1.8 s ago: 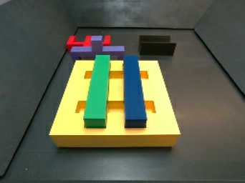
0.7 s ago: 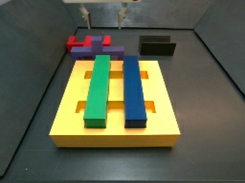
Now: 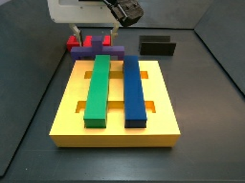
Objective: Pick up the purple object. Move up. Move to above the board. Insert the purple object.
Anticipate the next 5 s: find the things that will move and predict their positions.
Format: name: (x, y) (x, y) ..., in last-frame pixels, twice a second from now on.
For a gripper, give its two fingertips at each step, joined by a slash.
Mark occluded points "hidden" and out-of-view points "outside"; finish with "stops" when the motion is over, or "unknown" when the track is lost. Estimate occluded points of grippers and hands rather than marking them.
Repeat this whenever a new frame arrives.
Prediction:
purple three-pronged block: (98, 52) (98, 52) (98, 52) (98, 52) (98, 52) (98, 51) (99, 45) (96, 20) (96, 1) (109, 0) (116, 15)
robot gripper: (81, 47)/(112, 46) (81, 47)/(111, 47) (81, 47)/(111, 47) (83, 47)/(109, 47) (87, 47)/(106, 46) (91, 46)/(104, 45) (92, 39)/(105, 38) (90, 30)/(105, 29) outside outside outside

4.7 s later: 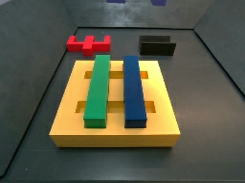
purple three-pronged block: (116, 0) (116, 25) (116, 49) (116, 70) (117, 74) (119, 76) (115, 72) (114, 75) (113, 77) (113, 79) (112, 82)
robot gripper: outside outside outside (101, 59)/(129, 59) (103, 64)/(130, 64) (105, 66)/(131, 66) (101, 62)/(128, 62) (100, 65)/(126, 65) (99, 68)/(125, 67) (99, 70)/(124, 69) (99, 73)/(124, 73)

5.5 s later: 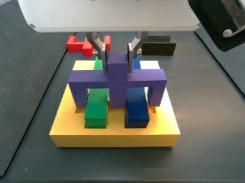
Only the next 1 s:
purple three-pronged block: (118, 82) (116, 88) (115, 93)
robot gripper: (105, 73)/(130, 73) (104, 79)/(127, 79) (103, 84)/(126, 85)

